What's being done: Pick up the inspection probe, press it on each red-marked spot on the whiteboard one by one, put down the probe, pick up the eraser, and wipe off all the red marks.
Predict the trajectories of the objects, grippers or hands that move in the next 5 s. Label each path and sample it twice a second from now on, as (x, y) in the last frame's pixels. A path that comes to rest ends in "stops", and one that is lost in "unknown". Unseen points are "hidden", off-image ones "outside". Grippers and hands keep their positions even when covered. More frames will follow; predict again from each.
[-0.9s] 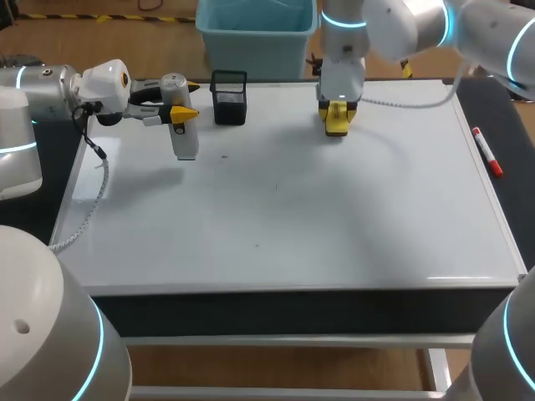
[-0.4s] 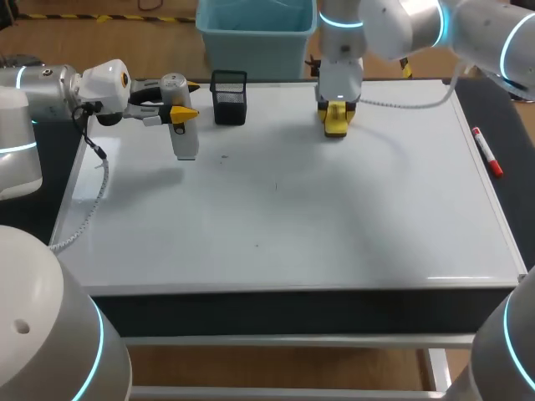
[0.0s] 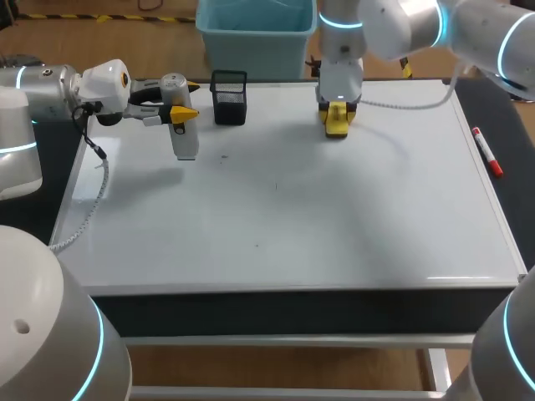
gray cylindrical inspection probe: (181, 117) (181, 117) (181, 117) (181, 117) (181, 117) (181, 117) (181, 98) (182, 79) (187, 61) (204, 42) (217, 37)
robot's left gripper: (191, 97) (191, 97) (191, 97) (191, 97) (191, 97) (191, 97) (191, 97) (188, 91) (196, 36) (213, 14) (230, 19)
robot's right gripper: (338, 119) (339, 121) (342, 111) (366, 89) (398, 75) (411, 63) stops

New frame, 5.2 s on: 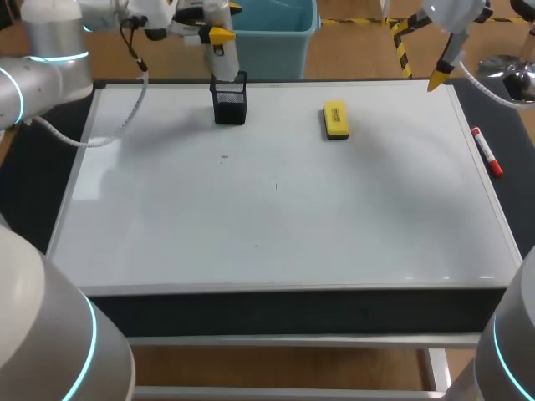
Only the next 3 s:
gray cylindrical inspection probe: (221, 38) (225, 47) (227, 54) (227, 62) (228, 68) (228, 72) (229, 76)
robot's left gripper: (233, 20) (236, 29) (239, 35) (238, 45) (239, 54) (238, 60) (240, 60)

